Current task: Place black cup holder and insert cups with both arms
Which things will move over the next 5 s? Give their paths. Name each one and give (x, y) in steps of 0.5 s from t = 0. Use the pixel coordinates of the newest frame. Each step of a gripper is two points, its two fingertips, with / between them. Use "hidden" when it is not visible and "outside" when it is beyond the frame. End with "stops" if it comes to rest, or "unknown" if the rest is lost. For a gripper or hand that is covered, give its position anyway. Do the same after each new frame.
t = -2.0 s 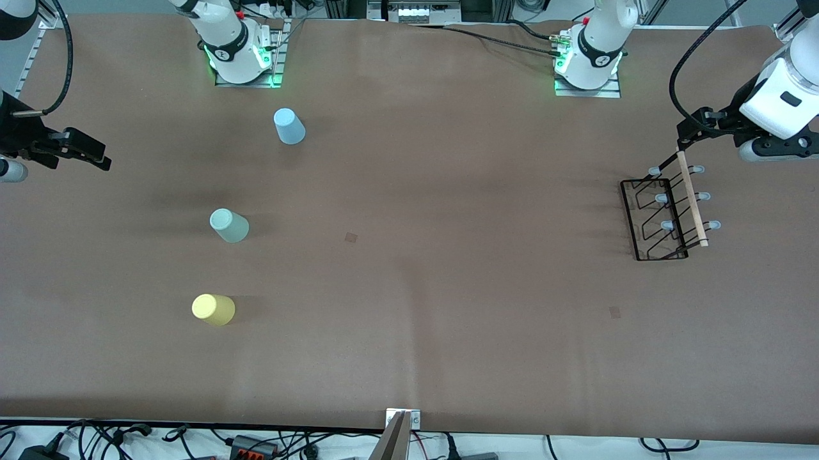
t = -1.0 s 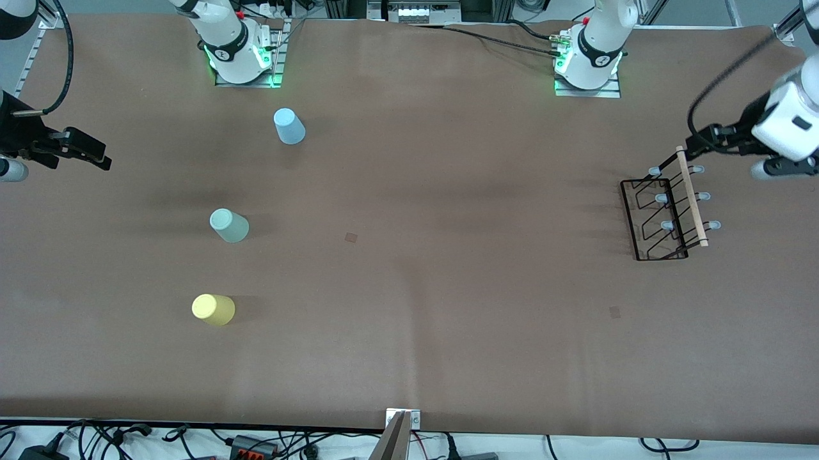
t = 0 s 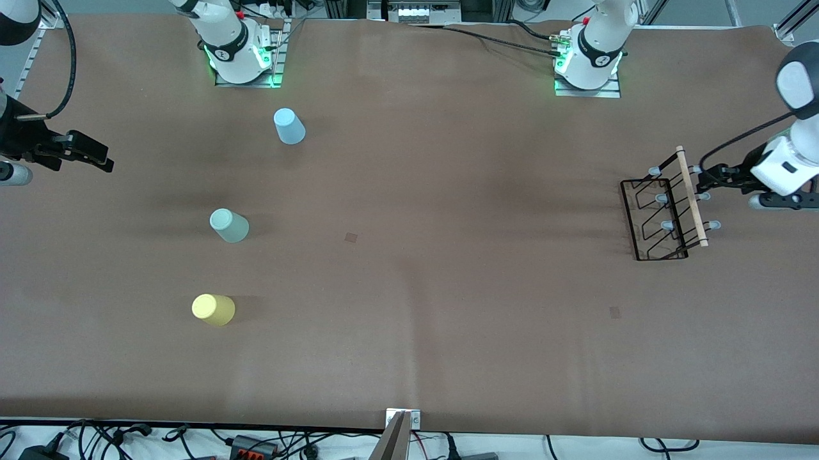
black wire cup holder with wooden handle: (668, 212) (668, 212) (668, 212) (668, 212) (668, 212) (668, 212) (655, 206) (638, 198) (583, 192) (520, 190) (475, 190)
robot's left gripper: (701, 190)/(743, 191) (691, 187)/(731, 191) (682, 188)/(721, 192) (677, 189)/(707, 190) (682, 190)/(699, 191) (686, 190)/(692, 191) (683, 188)/(690, 188) (660, 177)/(667, 177) (598, 167)/(605, 168) (528, 170)/(534, 171) (471, 169)/(478, 170)
robot's right gripper: (61, 166)/(109, 168) (61, 167)/(109, 168) (67, 171)/(114, 173) (100, 189)/(143, 190) (158, 217)/(198, 214) (182, 226)/(218, 223) (193, 222)/(228, 222) (199, 221)/(233, 223) (203, 220)/(236, 222) (206, 221)/(236, 223) (212, 221)/(235, 222)

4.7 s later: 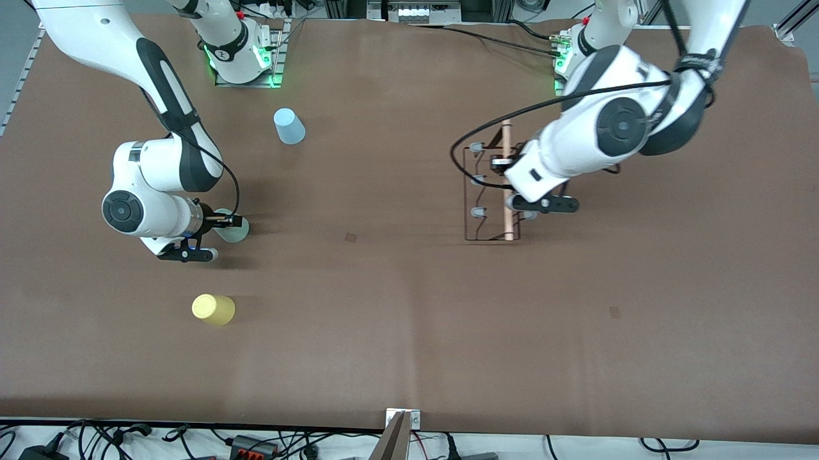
black wire cup holder with wooden handle: (495, 190) (461, 190) (426, 190) (419, 192) stops
pale green cup: (230, 226) (223, 229) (216, 232) (218, 234) (222, 235) (225, 235) (225, 238) (228, 238) (241, 234) (285, 213) (324, 189)
robot's left gripper: (504, 171)/(510, 171) (449, 168)/(455, 168) (419, 167)/(426, 168) (415, 170)/(421, 171) (412, 172)/(418, 172) (410, 172)/(416, 173) (409, 171)/(415, 172) (402, 170)/(422, 172) (423, 170)/(446, 170) (495, 172)/(522, 171) (573, 167)/(618, 162)
robot's right gripper: (209, 221)/(236, 222) (212, 221)/(235, 222) (198, 227)/(222, 228) (182, 230)/(208, 231) (197, 229)/(224, 228) (201, 229)/(228, 228) (201, 233)/(227, 232) (205, 233)/(231, 232) (215, 231)/(242, 229) (257, 209)/(284, 205) (325, 172)/(350, 164)

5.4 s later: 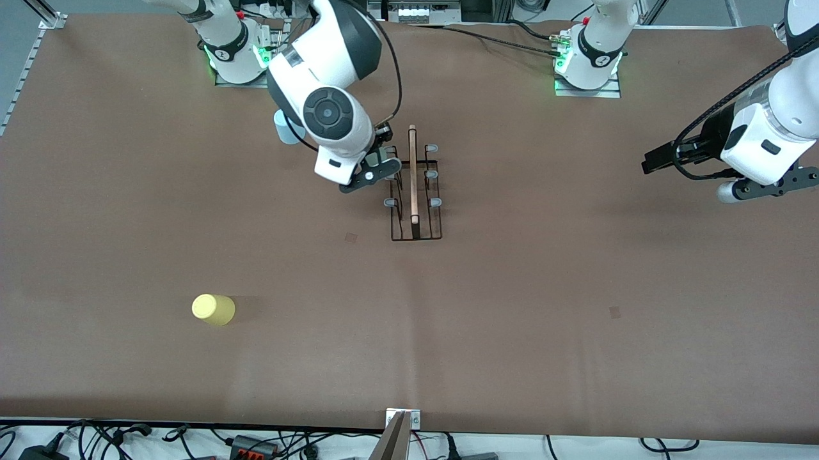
robot's left gripper: (645, 168)/(691, 159) (644, 166)/(692, 160) (652, 173)/(700, 169) (658, 165)/(706, 160) (685, 173)/(734, 164) stops
robot's right gripper: (352, 155)/(376, 144) (358, 151)/(382, 140) (364, 149)/(387, 138) (367, 149)/(389, 138) (373, 150)/(395, 139) (377, 153)/(399, 142) (375, 157)/(403, 144) (356, 157)/(394, 149) (253, 217)/(295, 223) (208, 267)/(246, 279) (193, 291)/(230, 299)

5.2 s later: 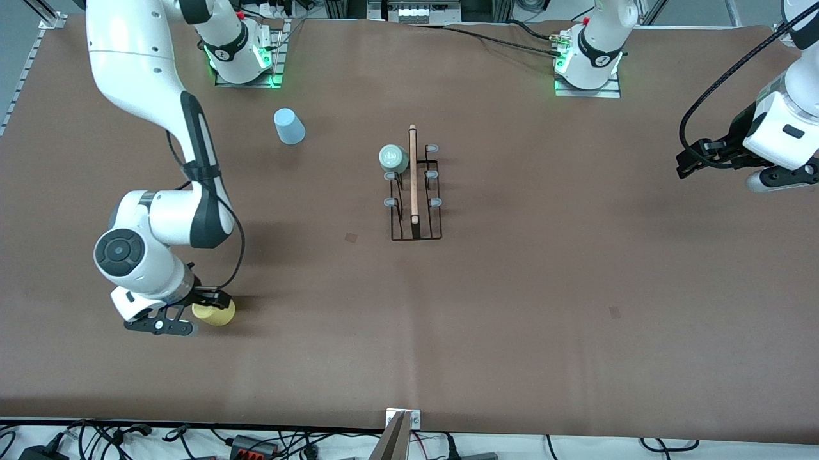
yellow cup: (214, 309) (214, 309) (213, 309) (212, 309) (217, 305) (244, 286) (271, 267) (332, 227) (385, 196) (391, 198) (394, 201)
robot's right gripper: (182, 300)/(220, 305) (179, 305)/(217, 307) (183, 307)/(220, 306) (188, 306)/(223, 306) (193, 306)/(220, 307) (199, 301)/(224, 301) (227, 272)/(255, 269) (325, 221)/(353, 218) (363, 195)/(391, 193) (372, 199)/(399, 197) (375, 204)/(402, 202)

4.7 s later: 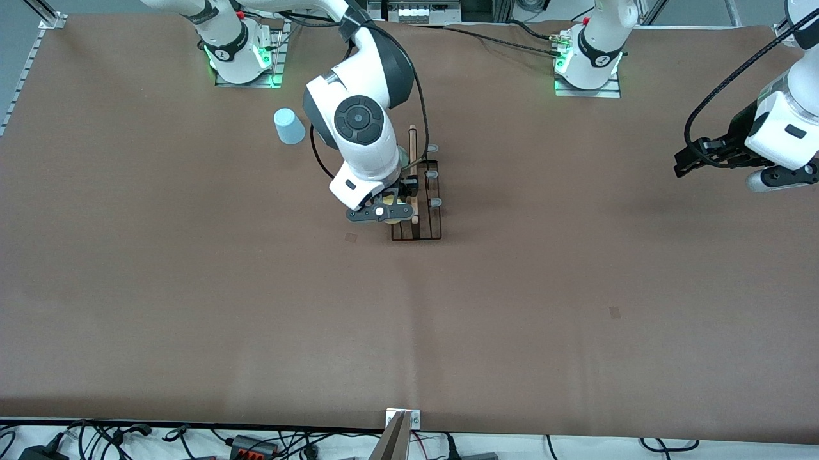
robot's right gripper: (374, 202)/(401, 200) (376, 204)/(403, 202) (377, 204)/(403, 202) (377, 204)/(404, 202) (378, 204)/(404, 202) (378, 204)/(404, 203) (378, 205)/(404, 203) (377, 205)/(403, 204) (378, 207)/(403, 206) (372, 207)/(410, 204) (348, 206)/(389, 206)

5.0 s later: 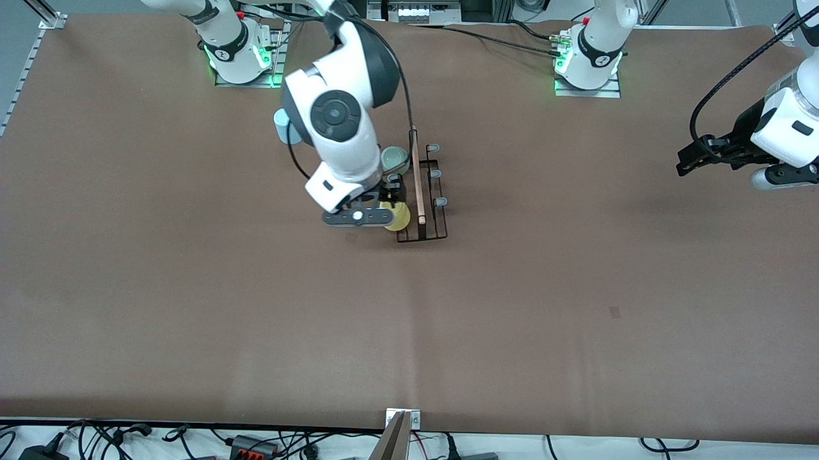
robot's right gripper: (350, 206)/(390, 205) (288, 211)/(332, 216) (235, 221)/(281, 226) (183, 234)/(228, 243) (152, 246)/(192, 255) (97, 229)/(138, 237) (52, 216)/(99, 218) (61, 199)/(107, 201) (61, 175)/(109, 177) (53, 176)/(102, 178) (58, 188)/(106, 190)

